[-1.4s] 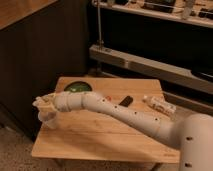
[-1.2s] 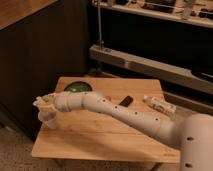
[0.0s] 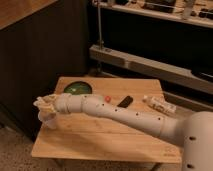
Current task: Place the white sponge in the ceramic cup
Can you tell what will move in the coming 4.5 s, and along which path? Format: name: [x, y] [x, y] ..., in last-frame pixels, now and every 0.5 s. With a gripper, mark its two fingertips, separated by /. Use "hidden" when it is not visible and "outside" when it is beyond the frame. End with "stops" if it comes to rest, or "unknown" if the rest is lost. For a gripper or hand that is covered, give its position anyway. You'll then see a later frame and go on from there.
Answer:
robot's right gripper: [42, 101]/[40, 105] [42, 101]/[40, 105] [42, 101]/[40, 105] [42, 101]/[39, 105] [39, 102]/[37, 106] [41, 102]/[39, 106] [42, 101]/[40, 105] [43, 101]/[41, 104] [44, 100]/[40, 107] [46, 96]/[38, 110]

